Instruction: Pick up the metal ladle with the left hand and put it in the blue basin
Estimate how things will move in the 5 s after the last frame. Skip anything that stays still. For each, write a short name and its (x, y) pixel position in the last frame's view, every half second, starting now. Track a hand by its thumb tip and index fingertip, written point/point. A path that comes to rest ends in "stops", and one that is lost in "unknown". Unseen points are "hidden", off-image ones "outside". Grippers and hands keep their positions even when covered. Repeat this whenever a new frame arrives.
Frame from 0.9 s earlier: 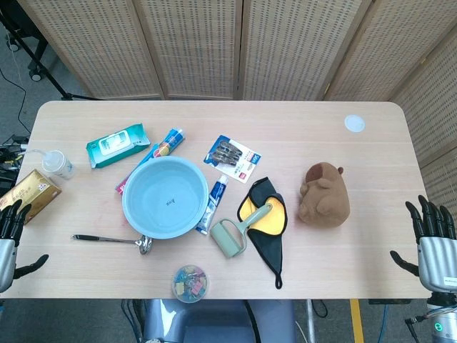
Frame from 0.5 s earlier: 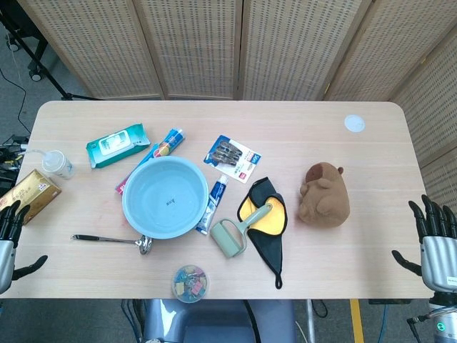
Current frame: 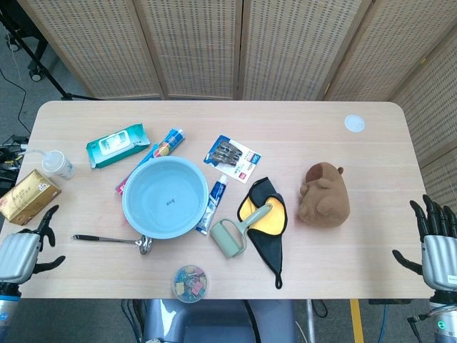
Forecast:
metal ladle with black handle: (116, 242) (116, 242) (116, 242) (116, 242) (116, 242) (116, 242) (114, 237) (107, 231) (103, 220) (106, 220) (103, 239)
left robot hand: (64, 257)/(58, 207) (78, 252)/(79, 207) (78, 245)/(80, 222) (85, 242)/(86, 229) (91, 242)/(92, 231) (93, 240)/(95, 234) (88, 234)/(89, 229) (75, 225)/(77, 219) (73, 208)/(76, 201) (78, 208)/(81, 200) (76, 224)/(79, 216)

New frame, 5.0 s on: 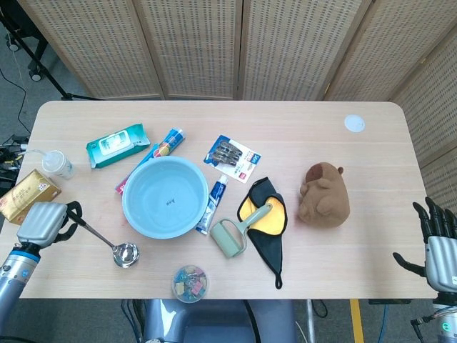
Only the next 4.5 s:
metal ladle with black handle: (103, 239) (111, 239) (118, 220) (131, 185) (144, 173) (156, 172) (169, 177) (174, 181) (168, 182) (161, 181)
left robot hand: (76, 224)/(79, 216) (84, 224)/(87, 216) (91, 207)/(95, 199) (103, 173)/(106, 166) (121, 160)/(124, 153) (139, 158)/(143, 147) (153, 161)/(157, 150) (154, 166)/(156, 157) (144, 167)/(146, 159) (135, 166)/(137, 158)

